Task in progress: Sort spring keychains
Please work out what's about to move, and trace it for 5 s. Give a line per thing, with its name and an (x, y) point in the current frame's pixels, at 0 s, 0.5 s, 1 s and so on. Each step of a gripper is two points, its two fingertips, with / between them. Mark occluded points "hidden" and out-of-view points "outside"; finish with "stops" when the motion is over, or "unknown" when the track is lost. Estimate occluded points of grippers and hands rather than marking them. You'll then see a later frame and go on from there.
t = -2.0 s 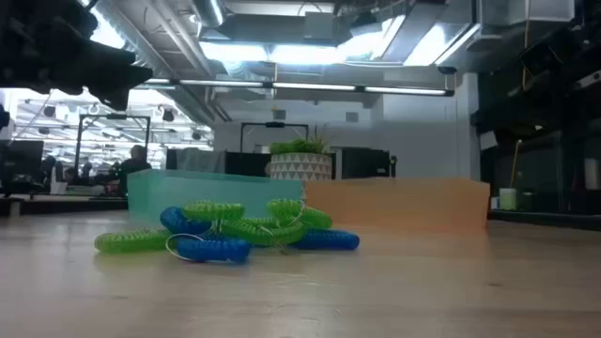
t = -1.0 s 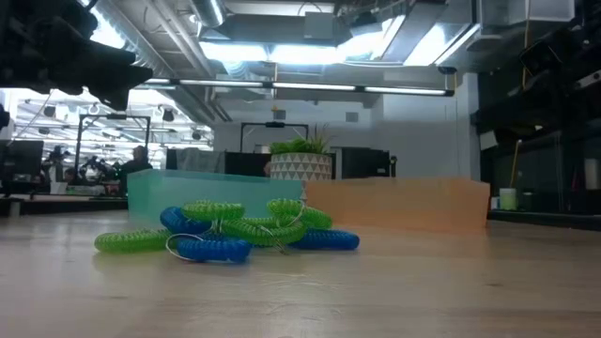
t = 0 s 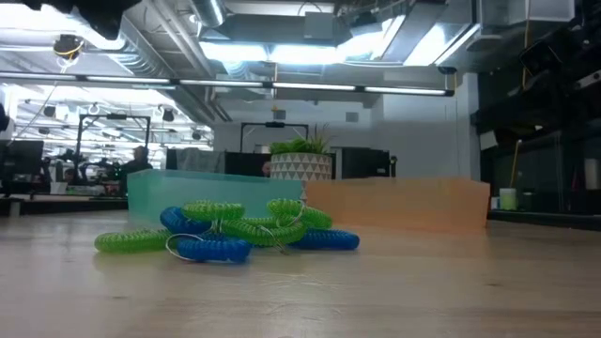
robot's left gripper: outside (169, 6)/outside (208, 24)/(197, 7) (221, 13)/outside (228, 51)/(219, 35) (228, 110)/(215, 113) (200, 133)/(167, 145) (173, 161)/(127, 181) (187, 197)/(145, 218) (182, 199)/(145, 219) (167, 220)/(143, 234)

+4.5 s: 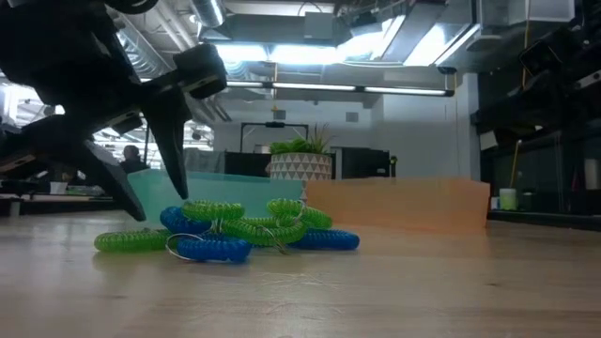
blue spring keychain: (187, 221) (189, 221) (192, 221) (193, 219) (188, 211) (179, 190) (173, 160) (183, 120) (252, 48) (284, 37) (282, 73)
green spring keychain: (213, 211) (217, 211) (221, 211) (225, 210) (231, 208) (231, 213) stops
robot's left gripper: (182, 199)/(145, 219) (167, 220)/(143, 234) (184, 211)/(161, 226) (197, 219)/(181, 230) (195, 215)/(185, 222) (170, 186)/(159, 191) (161, 157)/(150, 158) (163, 124)/(152, 121) (260, 12)/(253, 5) (302, 46)/(301, 42) (304, 83)/(306, 82)

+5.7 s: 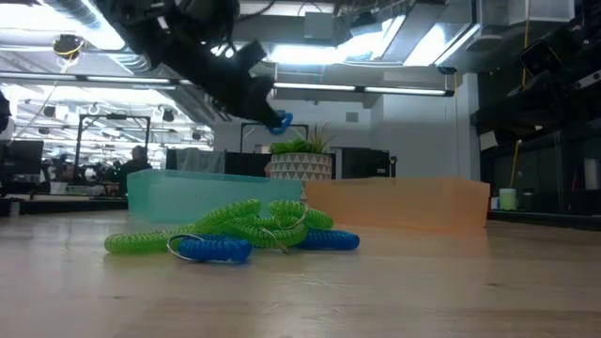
blue spring keychain: (280, 122) (252, 155) hidden hidden hidden hidden hidden hidden hidden hidden hidden
robot's left gripper: (276, 126)/(279, 126) (248, 158)/(250, 159) (211, 185)/(211, 186) (184, 194)/(184, 196) (185, 193)/(184, 197) (221, 165)/(221, 168) (276, 117)/(274, 112) (265, 74)/(254, 63) (208, 101)/(187, 92) (203, 160)/(175, 156) (217, 215)/(198, 218)

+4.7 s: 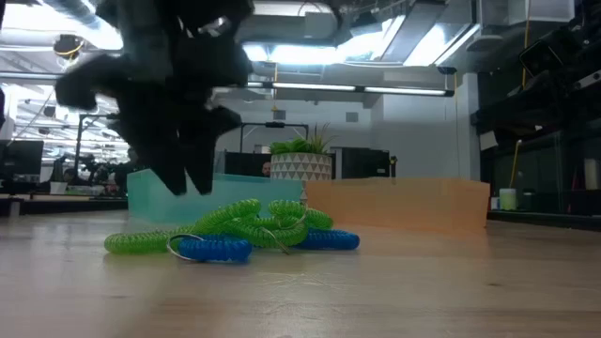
green spring keychain: (206, 230) (206, 230) (204, 230) (200, 230) (206, 228) (237, 211) (283, 178) (322, 149) (337, 134) (351, 118) (362, 120)
robot's left gripper: (205, 196)/(182, 197) (221, 214)/(202, 216) (218, 230)/(202, 234) (215, 233)/(205, 236) (215, 232)/(212, 233) (240, 203)/(239, 204) (286, 161)/(285, 162) (323, 136)/(323, 137) (351, 113)/(351, 114) (351, 109)/(351, 110) (354, 106)/(355, 107)

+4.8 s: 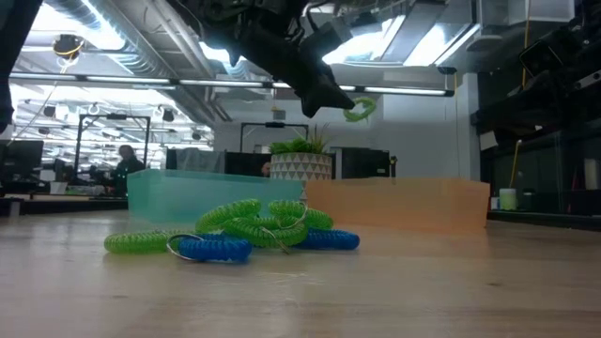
green spring keychain: (360, 109) (366, 136) (366, 155) (362, 168) (363, 170) (365, 175) hidden hidden hidden hidden hidden
robot's left gripper: (352, 106)/(353, 107) (359, 128)/(360, 129) (359, 157)/(359, 158) (359, 154)/(359, 161) (360, 154)/(361, 163) (362, 156)/(361, 164) (356, 161)/(353, 168) (355, 148)/(347, 154) (281, 138)/(260, 131) (193, 119)/(156, 103) (120, 158)/(77, 136)

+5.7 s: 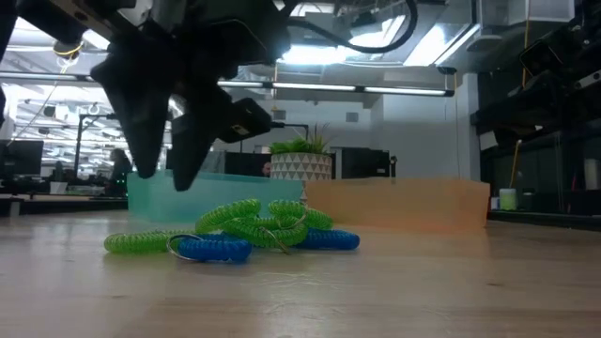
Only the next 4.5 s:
green spring keychain: (228, 216) (228, 216) (228, 216) (228, 216) (230, 215) (231, 194) (241, 144) (260, 102) (284, 86) (307, 70)
robot's left gripper: (180, 187)/(149, 176) (211, 199)/(179, 192) (219, 209)/(187, 204) (216, 234)/(185, 227) (212, 232)/(204, 231) (215, 205)/(210, 204) (222, 152)/(219, 152) (245, 94)/(243, 94) (277, 73)/(275, 74) (309, 76)/(308, 76)

